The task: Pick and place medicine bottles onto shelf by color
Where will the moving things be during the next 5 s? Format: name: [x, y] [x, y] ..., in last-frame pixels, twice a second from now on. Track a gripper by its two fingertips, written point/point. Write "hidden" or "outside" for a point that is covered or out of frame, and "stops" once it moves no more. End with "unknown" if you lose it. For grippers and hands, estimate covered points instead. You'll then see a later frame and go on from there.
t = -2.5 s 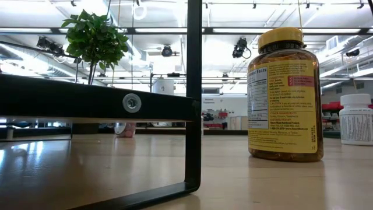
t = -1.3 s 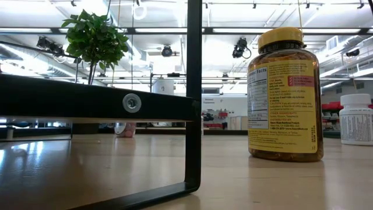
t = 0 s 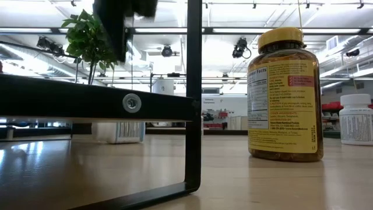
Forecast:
white medicine bottle with teal label: [118, 129] [119, 129] [119, 129] [120, 129] [126, 110] [139, 72] hidden hidden hidden hidden hidden
robot's left gripper: [121, 66]/[118, 55] [114, 97]/[114, 87] [112, 111]/[112, 109] [115, 130]/[115, 133] [117, 129]/[116, 131] [141, 62]/[138, 54] outside outside outside outside outside

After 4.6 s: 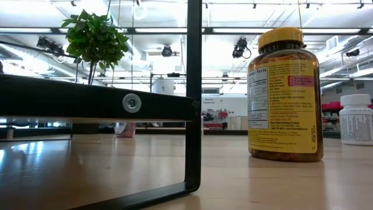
white medicine bottle with teal label: hidden hidden hidden hidden hidden hidden hidden hidden hidden [101, 34] [77, 54]
robot's left gripper: outside outside outside outside outside outside outside outside outside [116, 18]/[115, 7] [72, 58]/[69, 51]

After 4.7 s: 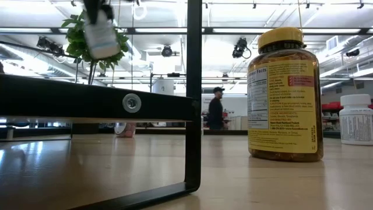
white medicine bottle with teal label: [101, 34] [61, 68] [35, 87] [34, 90] [36, 91] [44, 91] stops
robot's left gripper: [96, 36]/[93, 27] [56, 69]/[52, 65] [35, 80]/[31, 79] [35, 85]/[32, 85] [33, 84]/[30, 84] [52, 73]/[51, 69] [60, 68]/[60, 63] [91, 42]/[85, 28] [61, 54]/[56, 52] [41, 83]/[40, 83] [59, 89]/[58, 89]

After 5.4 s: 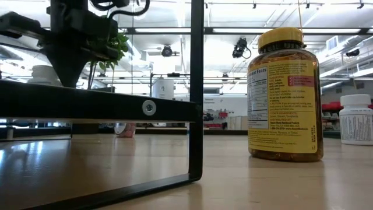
robot's left gripper: [71, 92]/[70, 92] [69, 93]/[68, 93] [77, 92]/[76, 92] [142, 56]/[141, 56] [140, 72]/[135, 71] [137, 86]/[131, 87] [132, 88]/[128, 88] [125, 98]/[112, 97] [132, 99]/[114, 98] [132, 100]/[119, 99] [128, 98]/[110, 96]

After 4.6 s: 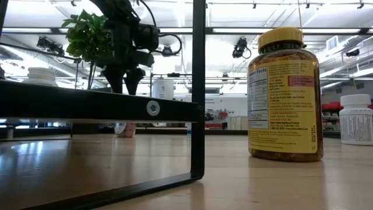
black metal shelf: [103, 104] [105, 104] [105, 104] [105, 104] [111, 104] [114, 104] [116, 104] [117, 104] [118, 103] [120, 103] [121, 103]
robot's left gripper: [132, 99]/[119, 98] [128, 98]/[110, 96] [121, 97]/[103, 95] [119, 96]/[105, 95] [132, 102]/[117, 101] [131, 106]/[116, 103] [131, 110]/[115, 107] [130, 111]/[116, 109] [127, 110]/[118, 109] [131, 112]/[115, 109] [135, 114]/[118, 112]

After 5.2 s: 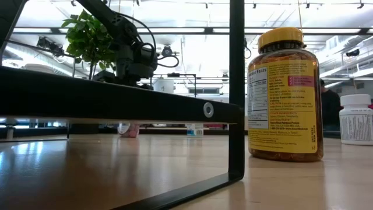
clear blue-capped bottle of pink tablets: [128, 120] [126, 119] [121, 103] [110, 71] [80, 44] [27, 21] hidden hidden hidden hidden hidden
robot's left gripper: [134, 114]/[119, 112] [131, 117]/[120, 116] [122, 104]/[112, 102] [113, 67]/[103, 64] [92, 45]/[75, 38] [29, 20]/outside outside outside outside outside outside

